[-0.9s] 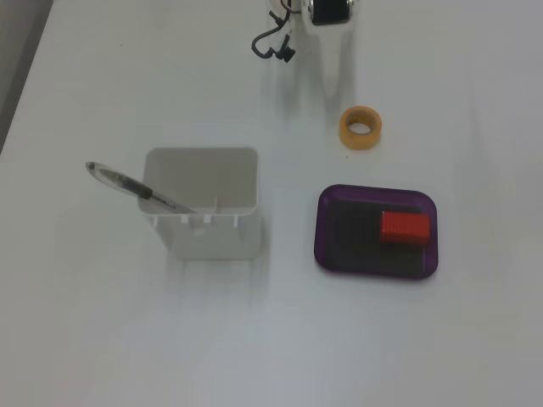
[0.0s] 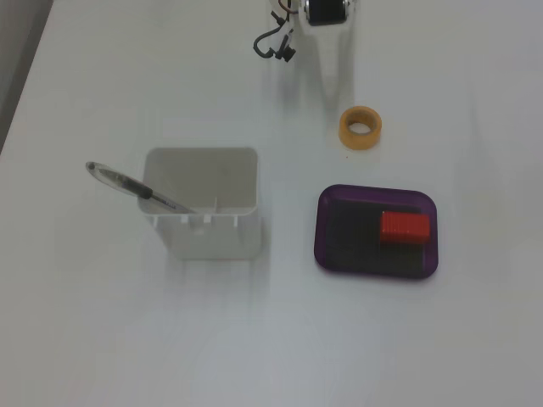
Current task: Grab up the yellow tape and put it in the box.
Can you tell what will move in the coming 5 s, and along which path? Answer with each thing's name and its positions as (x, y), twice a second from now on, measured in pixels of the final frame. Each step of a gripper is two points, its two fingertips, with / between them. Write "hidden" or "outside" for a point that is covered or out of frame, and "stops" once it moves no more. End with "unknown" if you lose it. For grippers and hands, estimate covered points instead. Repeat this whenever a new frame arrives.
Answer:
yellow tape roll: (361, 128) (361, 128) (361, 128) (361, 128) (360, 128) (359, 124) (361, 114) (371, 110) (396, 113) (387, 165) (366, 190)
gripper: (328, 93)/(328, 93) (330, 84)/(330, 84) (332, 81)/(332, 81) (344, 95)/(344, 110) (355, 90)/(358, 105) (353, 92)/(355, 107) (351, 93)/(351, 95) (380, 94)/(380, 95) (394, 107)/(394, 107) (384, 153)/(384, 153) (373, 174)/(373, 174)

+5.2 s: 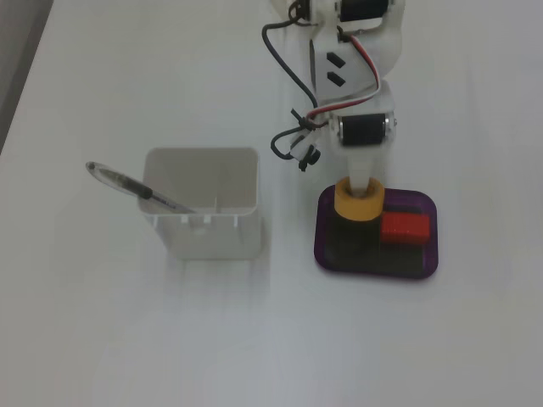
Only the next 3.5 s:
yellow tape roll: (359, 198) (352, 216) (350, 220) stops
gripper: (360, 183)/(360, 183) (355, 192)/(355, 193) (354, 187)/(356, 203) (361, 104)/(364, 115) (341, 72)/(343, 81) (335, 90)/(336, 95) (335, 99)/(336, 103) (334, 96)/(334, 97)

